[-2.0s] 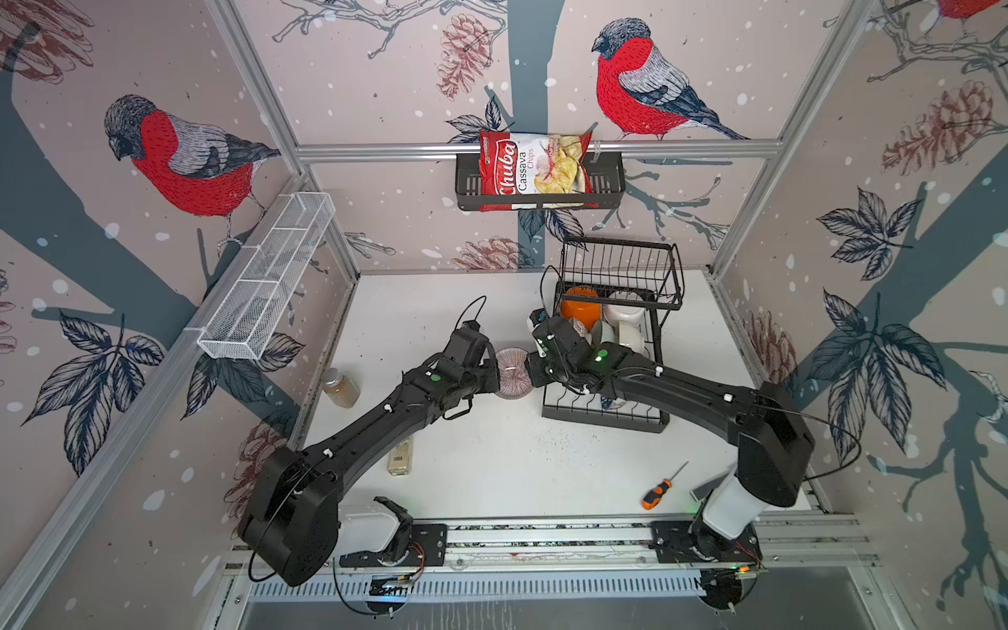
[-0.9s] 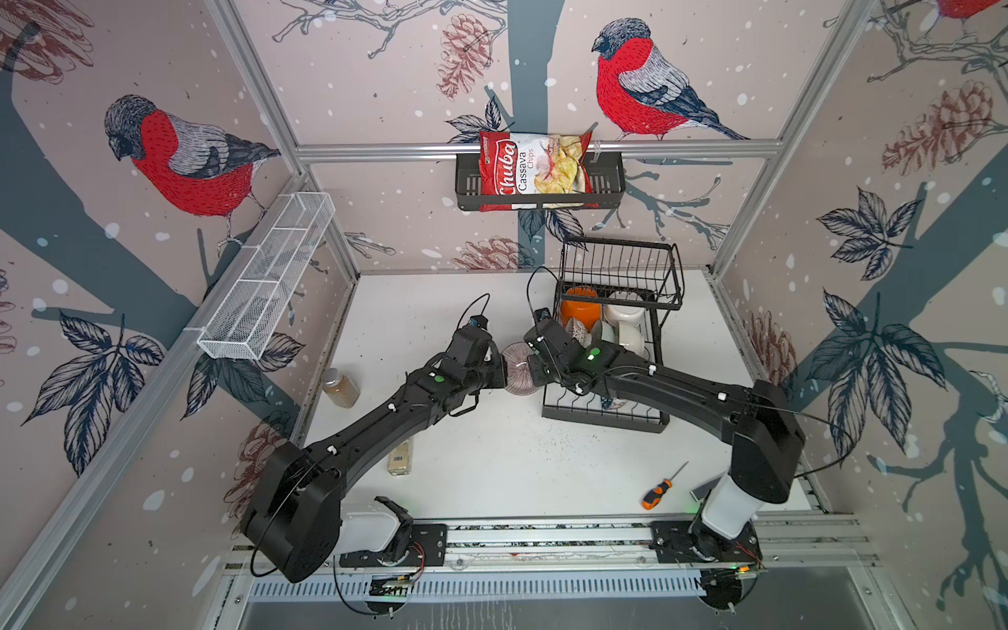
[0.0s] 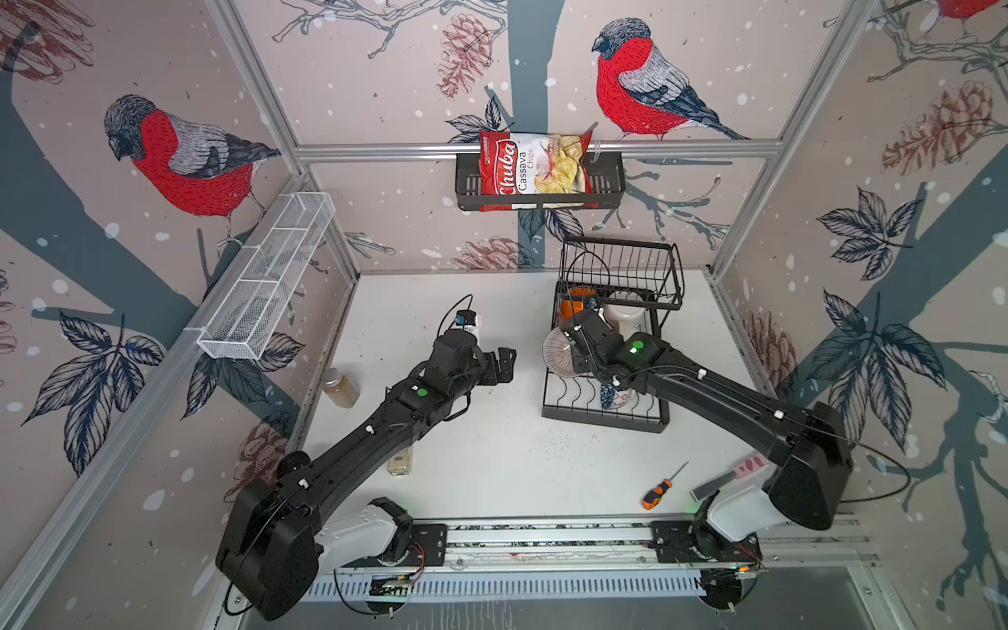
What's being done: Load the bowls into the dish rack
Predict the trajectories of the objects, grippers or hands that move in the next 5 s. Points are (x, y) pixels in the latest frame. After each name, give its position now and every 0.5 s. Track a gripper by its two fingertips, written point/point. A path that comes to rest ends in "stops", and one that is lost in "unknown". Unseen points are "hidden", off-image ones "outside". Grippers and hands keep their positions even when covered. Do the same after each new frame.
pink striped bowl: (561, 351) (578, 358) (583, 364) (587, 370) (595, 380) (595, 386) stops
robot's left gripper: (478, 354)/(514, 353) (486, 375)/(521, 375) (506, 389)/(540, 392) (521, 394)/(554, 400) (534, 397)/(567, 405) (532, 396)/(566, 404) (504, 388)/(538, 391) (467, 374)/(502, 371) (459, 370)/(495, 368) stops
robot's right gripper: (589, 344)/(592, 344) (609, 347)/(612, 346) (614, 351)/(617, 351) (616, 357)/(619, 356) (633, 369)/(636, 368) (638, 377)/(640, 376) (633, 376)/(636, 375) (631, 378)/(634, 377) (629, 377)/(632, 375) (621, 374)/(623, 373) (616, 376)/(618, 374)

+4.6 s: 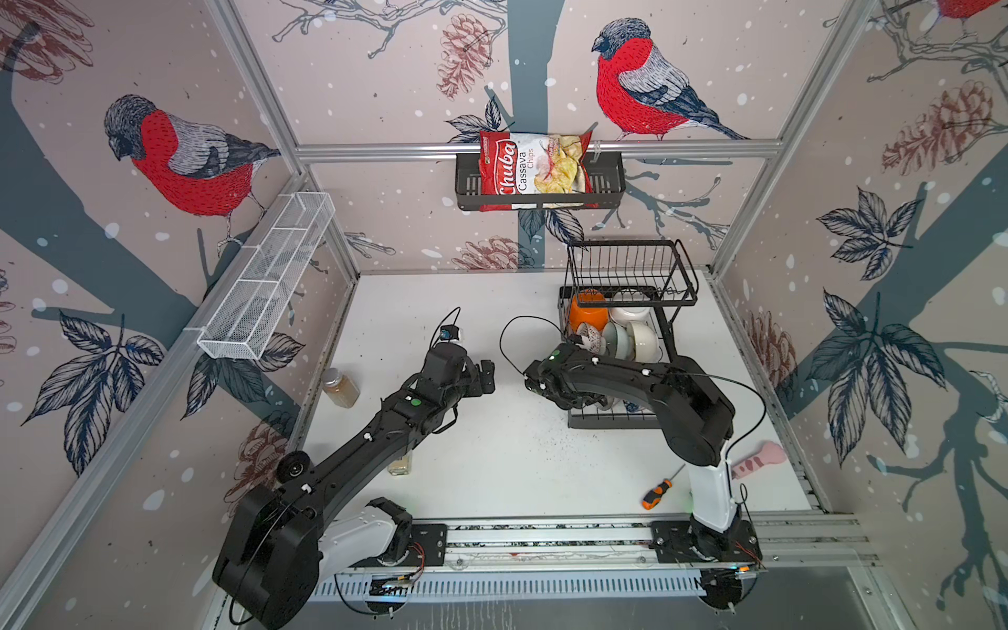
robot's left gripper: (456, 368)/(492, 366) (454, 368)/(491, 365) (453, 368)/(490, 365) (453, 368)/(490, 366) (452, 369)/(488, 367) (450, 368)/(486, 365) (445, 367)/(482, 363) (431, 365)/(468, 357) (409, 368)/(446, 355) (405, 369)/(442, 356) (399, 373)/(436, 359)
robot's right gripper: (618, 375)/(620, 374) (617, 375)/(619, 374) (608, 376)/(610, 374) (597, 380)/(601, 377) (583, 387)/(597, 378) (574, 380)/(598, 367) (577, 359)/(610, 350) (620, 338)/(667, 342) (682, 334)/(727, 351) (707, 352)/(748, 375) (706, 358)/(744, 381)

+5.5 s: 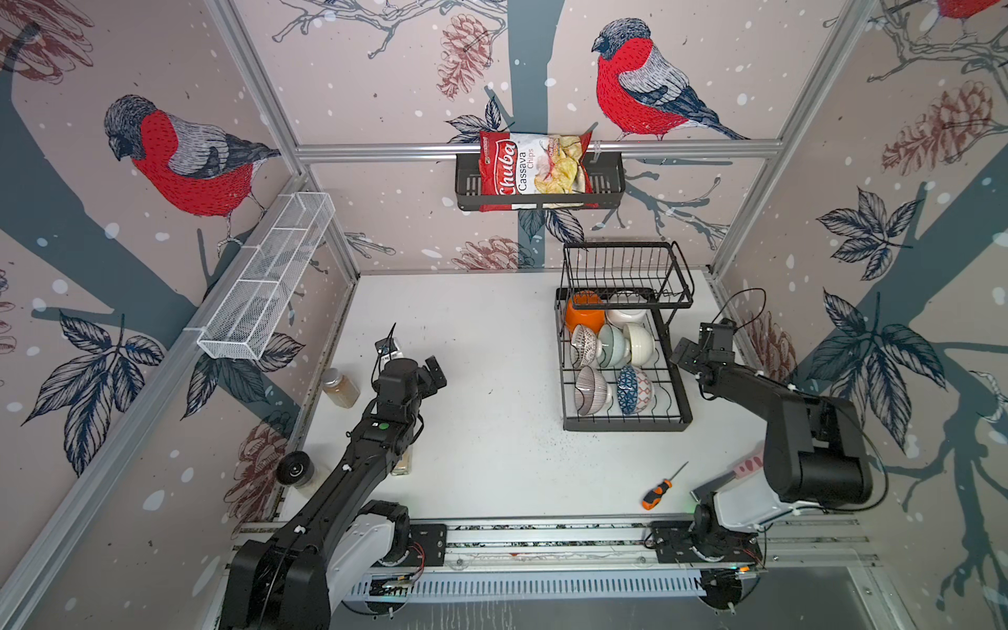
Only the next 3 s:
pink striped bowl: (591, 391) (572, 384) (558, 380) stops
black wire dish rack: (625, 335) (608, 331) (594, 328) stops
robot's left gripper: (397, 374)/(433, 359) (395, 374)/(432, 359) (393, 374)/(430, 359) (379, 372)/(416, 356) (368, 379)/(406, 364) (371, 361)/(410, 348) (374, 362)/(413, 351)
robot's right gripper: (681, 351)/(717, 369) (659, 340)/(695, 352) (648, 341)/(685, 348) (666, 348)/(704, 358) (678, 351)/(717, 365) stops

